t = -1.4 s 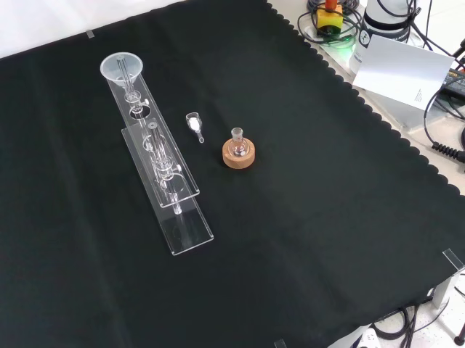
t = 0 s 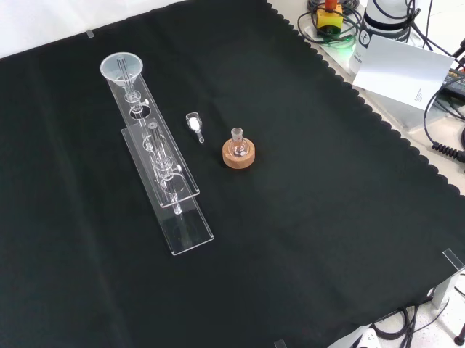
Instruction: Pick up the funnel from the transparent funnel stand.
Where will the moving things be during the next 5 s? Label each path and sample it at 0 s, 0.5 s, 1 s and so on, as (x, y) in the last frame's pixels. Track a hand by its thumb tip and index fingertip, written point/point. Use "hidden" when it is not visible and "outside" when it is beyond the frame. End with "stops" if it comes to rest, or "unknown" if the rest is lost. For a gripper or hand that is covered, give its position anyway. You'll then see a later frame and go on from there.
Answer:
white and black robot hand: outside outside outside outside outside (145, 33)/(82, 27) (150, 47)/(86, 47) (154, 57)/(88, 59) (156, 62)/(90, 65) (156, 65)/(89, 67) (155, 68)/(88, 70)

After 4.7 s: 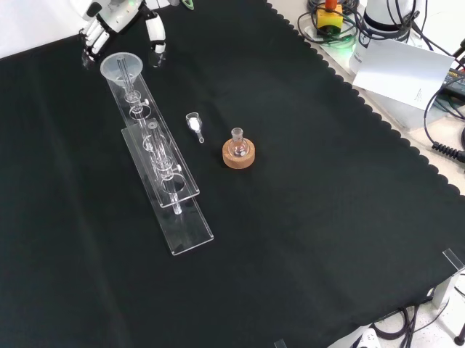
translucent plastic funnel: (124, 74) (124, 74) (124, 74) (124, 74) (124, 74) (124, 74) (124, 74) (124, 74) (124, 71) (124, 65) (126, 56)
white and black robot hand: (156, 66)/(88, 68) (155, 69)/(88, 71) (154, 72)/(86, 73) (152, 75)/(85, 76) (152, 76)/(84, 78) (151, 76)/(82, 78) (151, 76)/(83, 79) (150, 74)/(85, 78) (149, 71)/(87, 76) (149, 66)/(88, 69) (151, 58)/(91, 60)

